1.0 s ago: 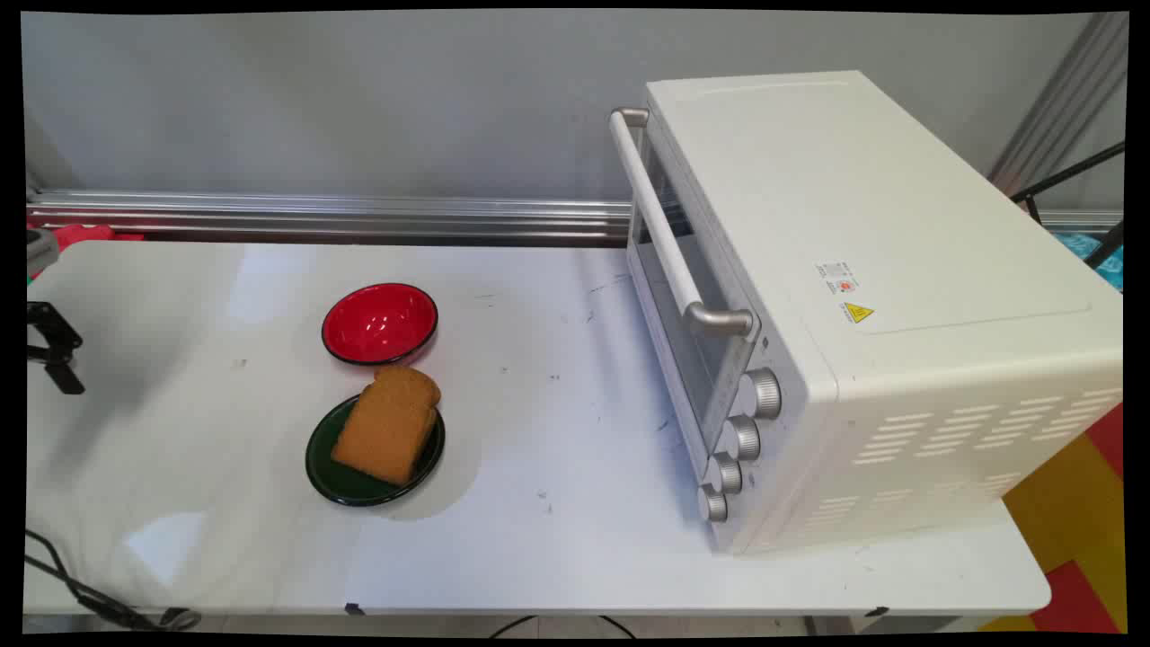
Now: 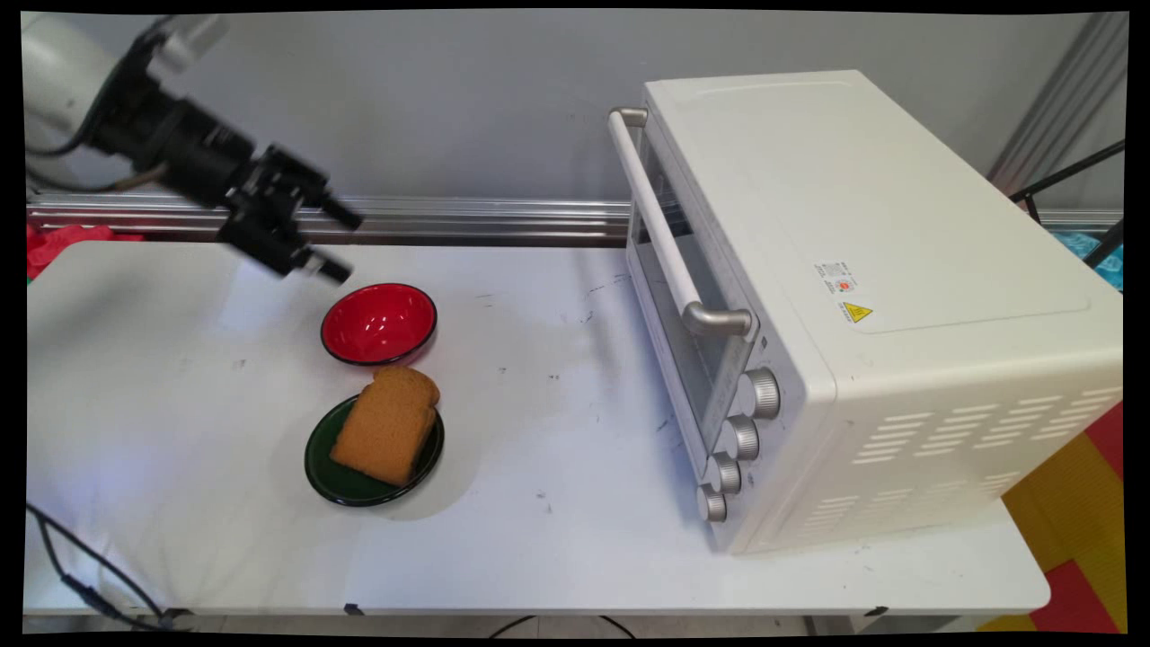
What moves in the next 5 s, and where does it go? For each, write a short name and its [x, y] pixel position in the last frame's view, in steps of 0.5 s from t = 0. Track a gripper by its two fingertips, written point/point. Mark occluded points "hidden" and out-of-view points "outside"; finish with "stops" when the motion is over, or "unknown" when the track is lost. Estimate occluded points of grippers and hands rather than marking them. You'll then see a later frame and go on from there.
toaster oven glass door with handle: [681, 282] [681, 282] [681, 282] [681, 282] [681, 282] [681, 282] [681, 282] [681, 282] [668, 286] [634, 297] [602, 311]
black robot gripper: [345, 277]/[358, 225] [419, 239]/[424, 186] [519, 198]/[510, 147] [596, 165]/[578, 113] [643, 147]/[621, 106] [660, 162]/[638, 122] [672, 184]/[650, 143] [678, 200]/[659, 165] [657, 218]/[643, 191] [604, 254]/[595, 226] [550, 288]/[544, 250]

